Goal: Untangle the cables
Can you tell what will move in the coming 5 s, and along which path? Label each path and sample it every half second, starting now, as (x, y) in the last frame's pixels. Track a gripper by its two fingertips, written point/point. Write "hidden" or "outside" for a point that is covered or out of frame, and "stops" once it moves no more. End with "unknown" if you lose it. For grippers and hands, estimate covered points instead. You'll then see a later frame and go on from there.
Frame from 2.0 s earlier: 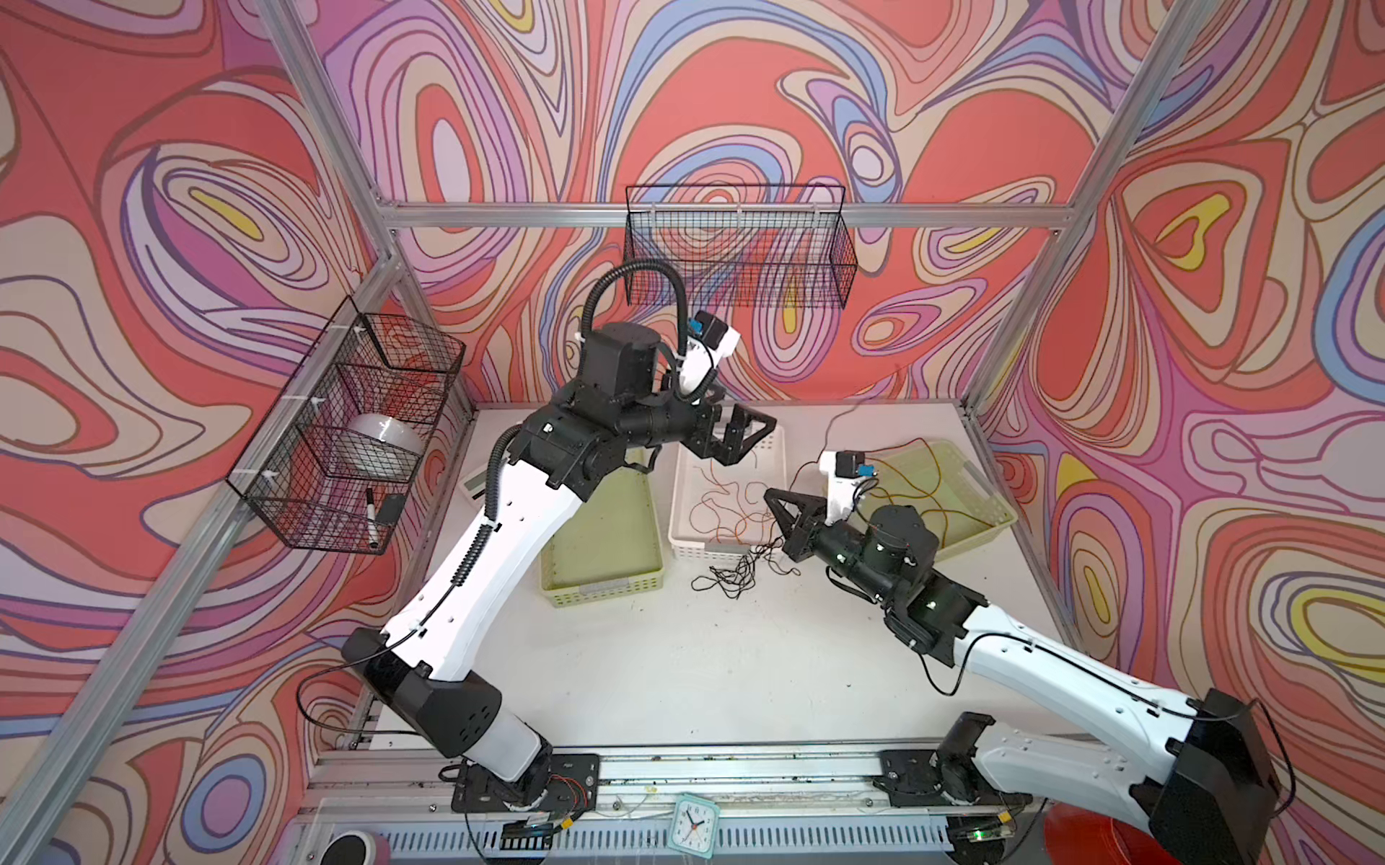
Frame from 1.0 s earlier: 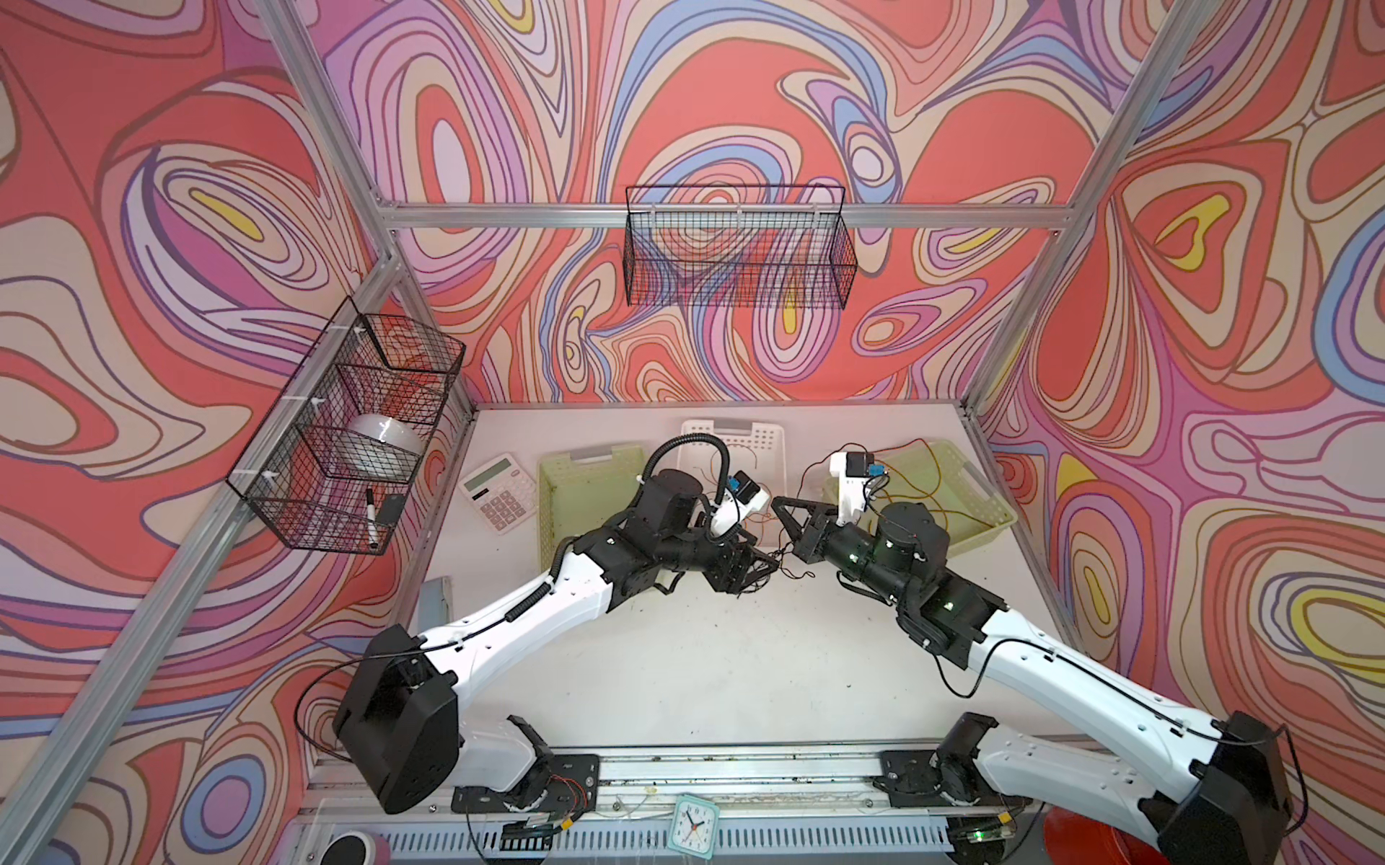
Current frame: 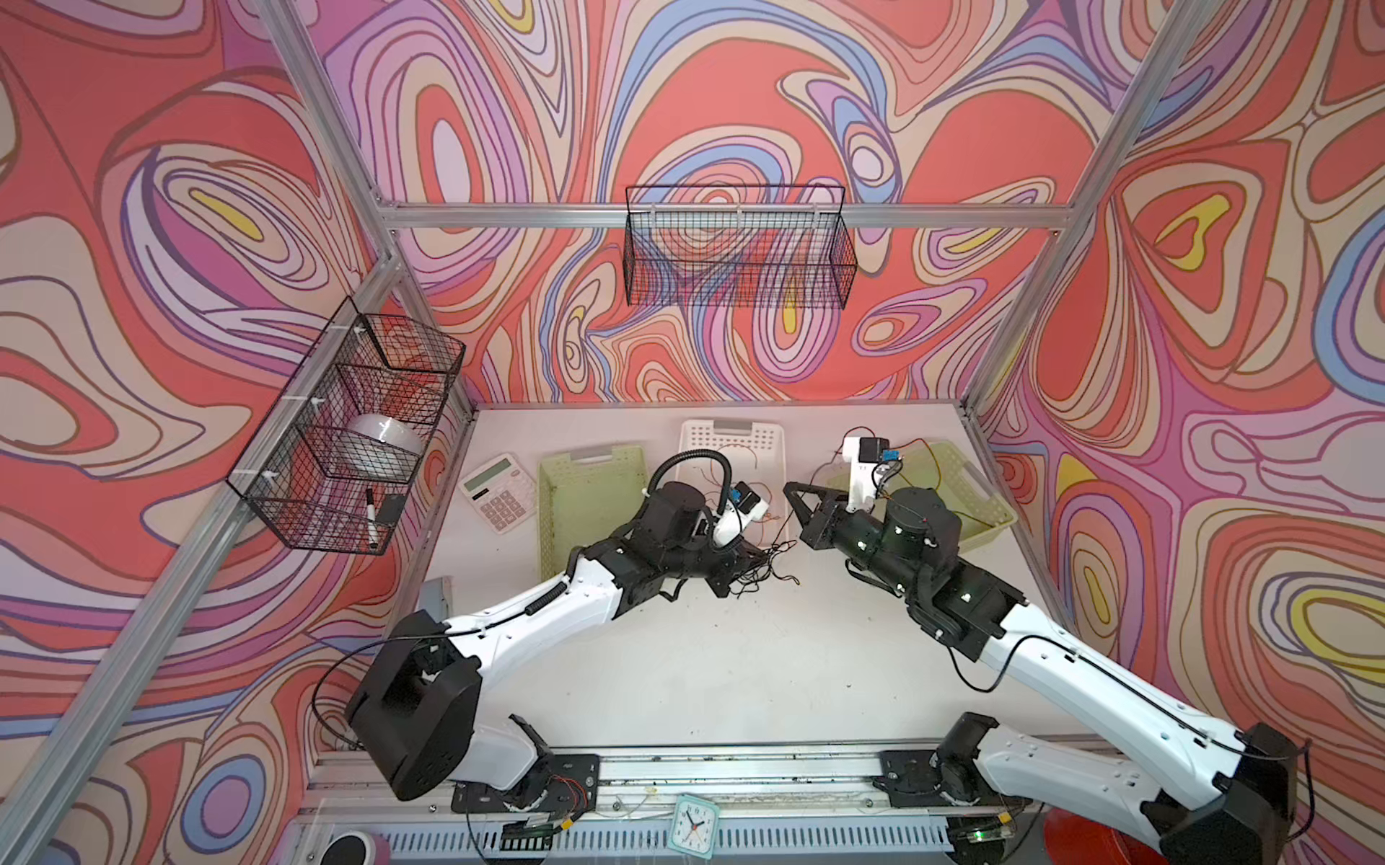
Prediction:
black cable: (755, 571) (760, 571) (762, 569) (757, 577) (749, 575) (751, 575) (751, 577) (748, 575) (742, 575) (730, 586) (729, 595)
black cable: (751, 575) (749, 584) (747, 584) (740, 590) (738, 586) (745, 579) (748, 577) (746, 575) (742, 575) (728, 588) (729, 595)
black cable: (751, 575) (749, 584) (747, 584) (740, 590) (738, 586) (745, 579) (748, 577) (746, 575) (742, 575) (728, 588) (729, 595)
robot's left gripper: (765, 558)/(766, 559) (737, 583)/(737, 584) (736, 590)/(737, 591) (727, 595)/(727, 596) (713, 595)/(714, 596) (732, 572)/(733, 573) (740, 571)/(740, 572) (742, 572)/(743, 573) (744, 566)/(744, 567) (725, 564)/(726, 565) (706, 576)/(707, 577)
robot's right gripper: (786, 486)/(786, 486) (859, 460)/(859, 460) (908, 447)/(908, 447) (948, 480)/(948, 480) (897, 490)/(897, 490) (823, 525)/(854, 526) (774, 569)/(806, 549) (754, 570)/(774, 553) (769, 562)/(769, 562) (856, 537)/(856, 537) (829, 539)/(842, 536)

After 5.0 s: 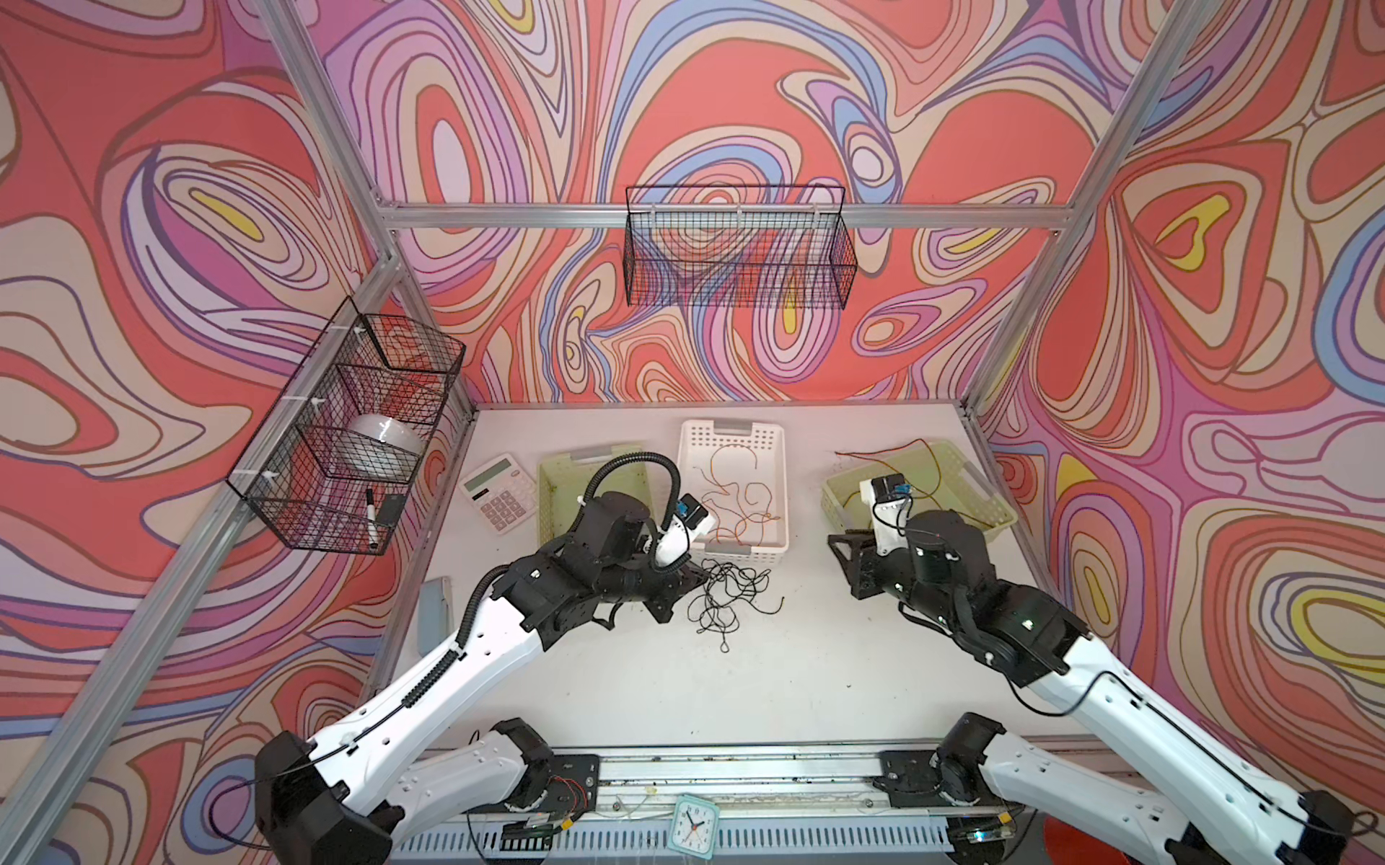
black cable: (729, 595) (731, 585) (731, 569) (744, 545) (740, 538) (751, 547) (753, 549) (757, 553) (757, 512) (723, 485) (680, 465)
black cable: (729, 595) (731, 589) (731, 584) (736, 590) (736, 584) (739, 591) (742, 594) (744, 595) (750, 595) (758, 593) (767, 591)
black cable: (729, 595) (731, 590) (731, 588) (736, 590) (736, 586) (739, 593) (742, 595) (744, 595) (750, 595) (758, 594) (767, 593)
robot's left gripper: (706, 576)/(707, 577) (730, 555)/(731, 556) (751, 496)/(752, 497) (754, 404)/(756, 405) (761, 423)/(762, 424) (768, 433)/(769, 434) (773, 431)/(774, 433) (782, 443)/(783, 444) (762, 353)/(763, 354) (643, 248)/(645, 249) (551, 236)/(552, 237)
robot's right gripper: (829, 539)/(843, 536) (726, 585)/(746, 568) (717, 581)/(721, 579) (738, 626)/(738, 626) (726, 583)/(749, 563) (731, 570)/(756, 550) (758, 586)/(786, 555) (750, 556)/(776, 534) (754, 580)/(754, 580) (779, 602)/(779, 602) (786, 592)/(786, 592)

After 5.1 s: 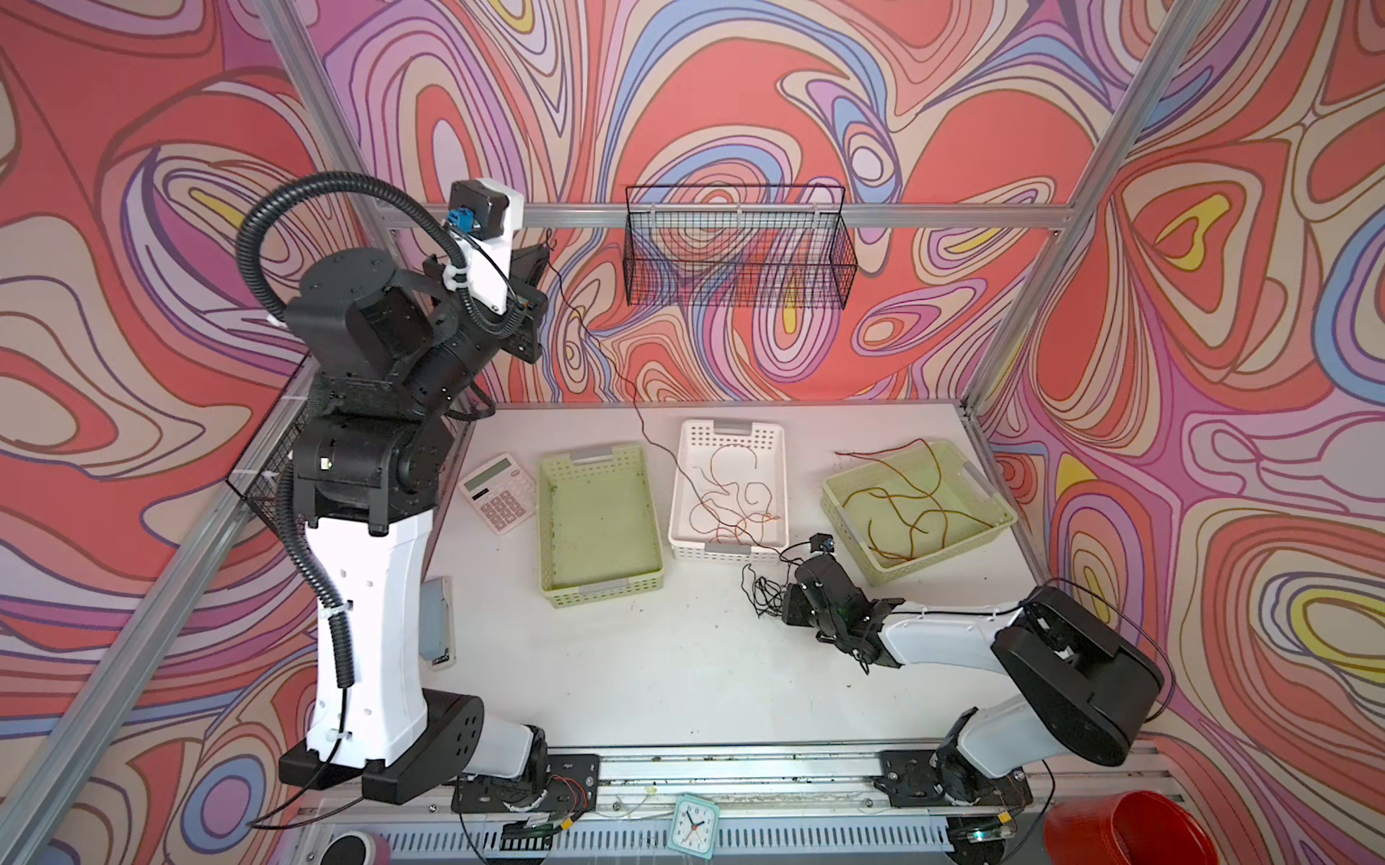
black cable: (671, 461) (692, 542) (701, 552) (708, 554) (685, 553) (626, 548) (619, 553) (621, 551) hidden (621, 551) (621, 551)
black cable: (768, 590) (770, 582) (769, 581) (766, 580) (771, 580) (781, 577) (776, 570) (766, 557) (769, 555) (770, 531) (778, 468)
black cable: (768, 593) (770, 588) (769, 589) (766, 591) (771, 594) (781, 596) (779, 591) (770, 575) (768, 571) (768, 553) (735, 574)
robot's left gripper: (548, 251)/(550, 252) (593, 470)/(594, 470) (601, 500)/(648, 526) (678, 522)/(708, 568) (734, 545)/(737, 549) (620, 479)/(621, 480) (598, 505)/(639, 520) (730, 496)/(760, 539) (785, 500)/(785, 501) (790, 469)/(790, 470) (788, 368)/(789, 370)
robot's right gripper: (789, 593)/(789, 593) (794, 566)/(794, 566) (777, 551)/(777, 551) (769, 550)/(769, 550) (772, 541)/(772, 541) (795, 553)/(795, 553) (779, 532)/(779, 532) (762, 528)/(762, 528) (760, 527)/(770, 523) (747, 512)/(752, 512) (741, 570)/(741, 570)

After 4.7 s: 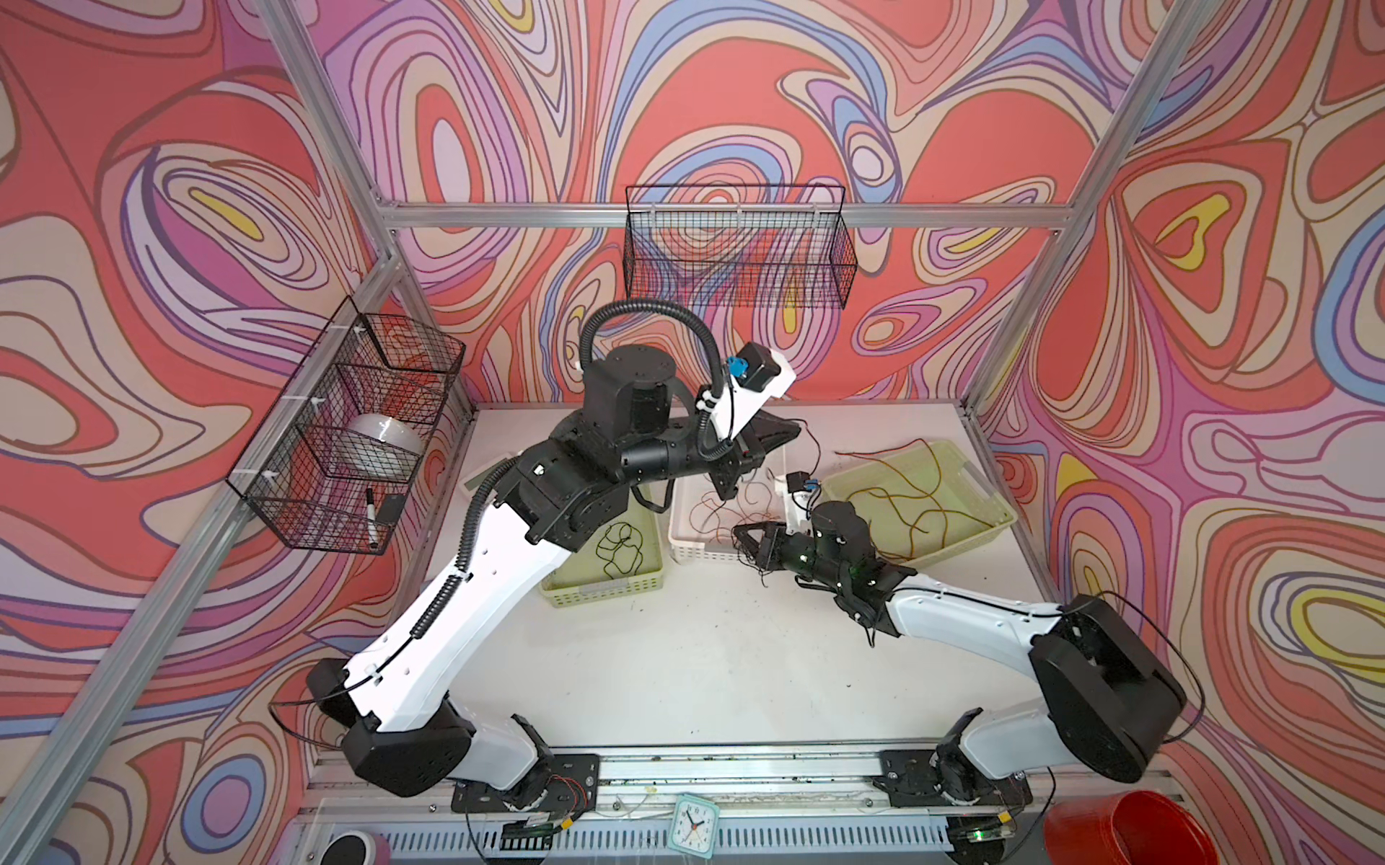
black cable: (777, 500) (779, 448) (597, 487) (594, 528) (597, 549) (599, 551) (599, 551) hidden hidden hidden hidden
black cable: (757, 556) (721, 586) (721, 586) (721, 586) (721, 586) (721, 586) (721, 586) (706, 566) (679, 551) (654, 544) (645, 541)
robot's left gripper: (798, 432)/(799, 433) (754, 349)/(755, 351) (621, 430)/(622, 431) (613, 480)/(614, 481) (559, 480)/(614, 485) (563, 477)/(617, 483) (567, 475)/(620, 483) (618, 490)/(661, 515) (639, 502)/(678, 532) (644, 512)/(667, 532) (654, 518)/(654, 518)
robot's right gripper: (735, 530)/(737, 530) (742, 571)/(744, 571) (762, 576)/(774, 576) (753, 591)/(768, 593) (741, 575)/(755, 580) (746, 591)/(758, 595) (754, 585)/(754, 585) (720, 548)/(720, 548) (672, 526)/(672, 526) (660, 517)/(660, 517) (652, 519)/(652, 519)

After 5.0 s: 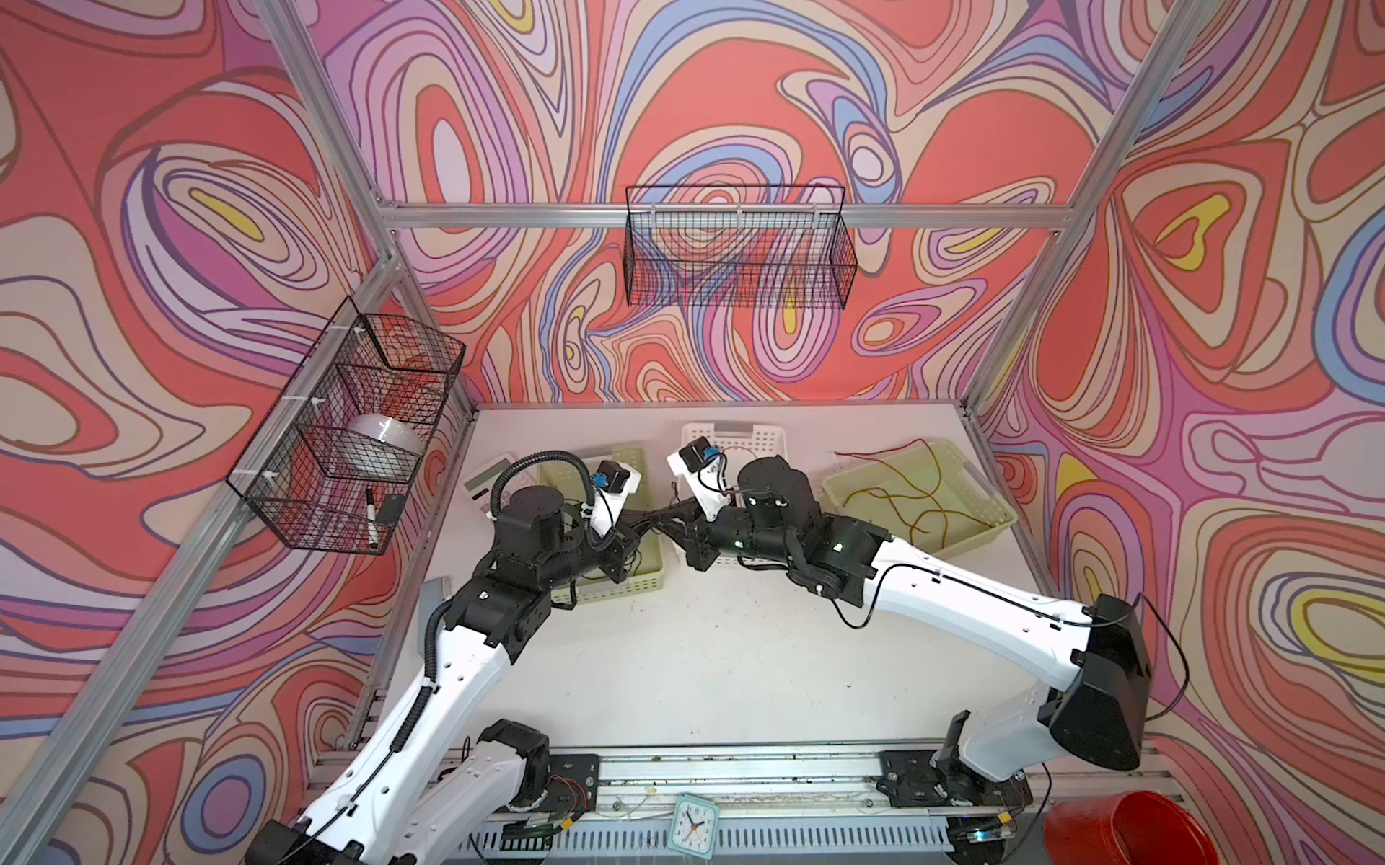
black cable: (645, 541) (664, 531) (672, 529) (664, 523) (661, 525) (668, 527) (719, 479) (692, 492) (681, 495) (676, 495) (670, 496)
robot's left gripper: (653, 517)/(654, 518) (658, 502)/(659, 503) (667, 509)/(667, 510) (661, 502)/(662, 503) (660, 502)/(661, 503) (660, 513)/(661, 514) (621, 525)/(647, 542) (633, 454)/(677, 476) (637, 459)/(679, 480) (665, 462)/(668, 464) (670, 443)/(671, 444)
robot's right gripper: (652, 519)/(652, 518) (693, 492)/(713, 480) (686, 490)/(704, 477) (684, 491)/(700, 481) (681, 517)/(687, 513) (702, 493)/(702, 493) (741, 429)/(741, 429) (701, 439)/(701, 439) (684, 455)/(684, 455) (675, 463)/(675, 463) (672, 447)/(674, 446)

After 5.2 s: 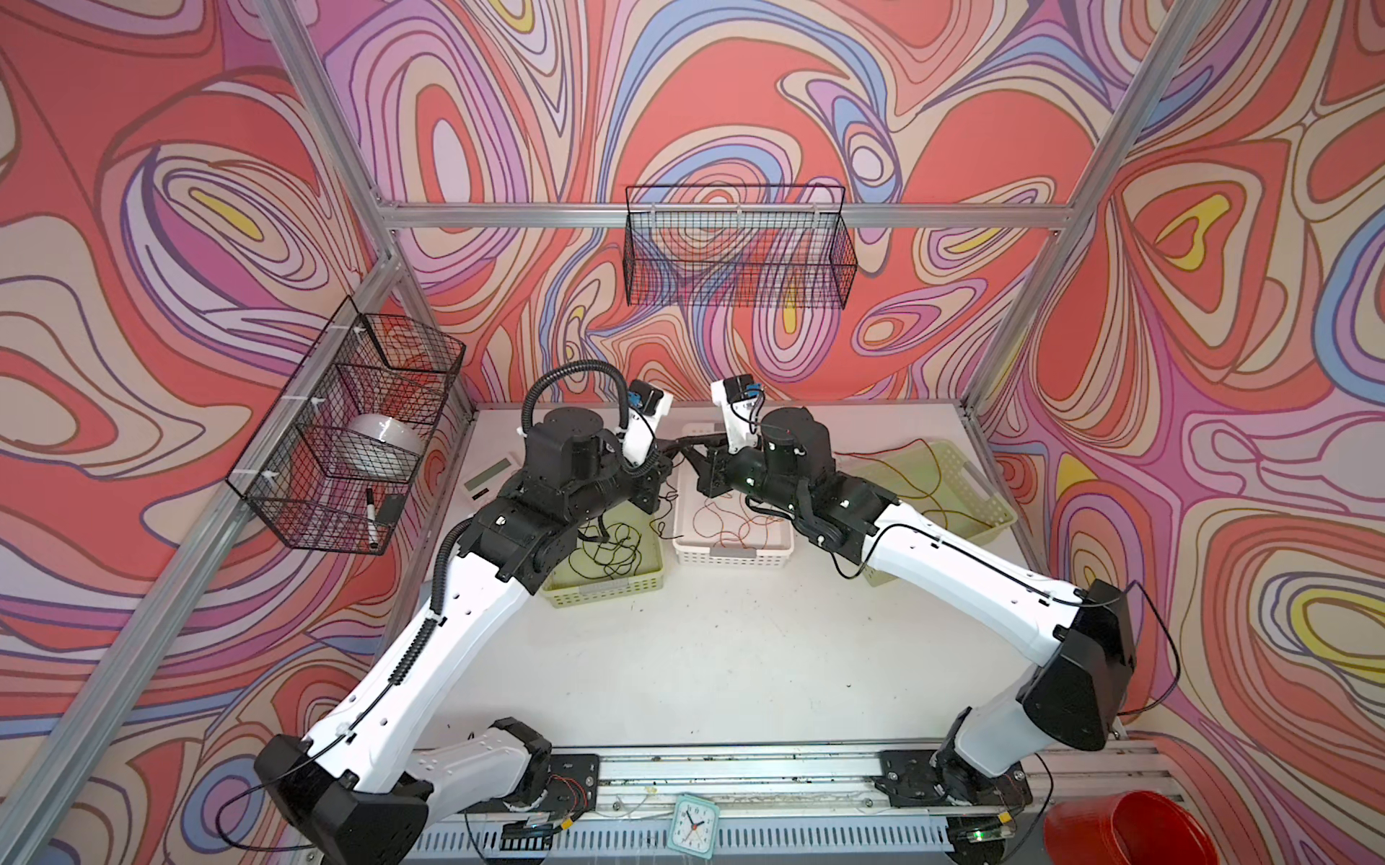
black cable: (667, 497) (688, 493) (682, 458) (652, 468) (614, 475) (584, 485) (580, 511) (581, 547) stops
robot's left gripper: (677, 446)/(678, 446) (668, 443)/(669, 444) (640, 408)/(641, 409) (588, 395)/(590, 396) (540, 378)/(541, 379) (560, 418)/(561, 418) (571, 460)/(574, 460) (542, 472)/(590, 472) (522, 568)/(576, 564) (537, 530)/(589, 532) (540, 519)/(592, 522)
robot's right gripper: (680, 443)/(680, 443) (694, 440)/(694, 440) (712, 468)/(712, 468) (716, 478)/(716, 478) (706, 483)/(706, 483) (634, 522)/(634, 522) (591, 525)/(608, 510) (631, 509)/(673, 477) (873, 519)/(928, 520) (866, 504)/(915, 504) (863, 496)/(912, 495)

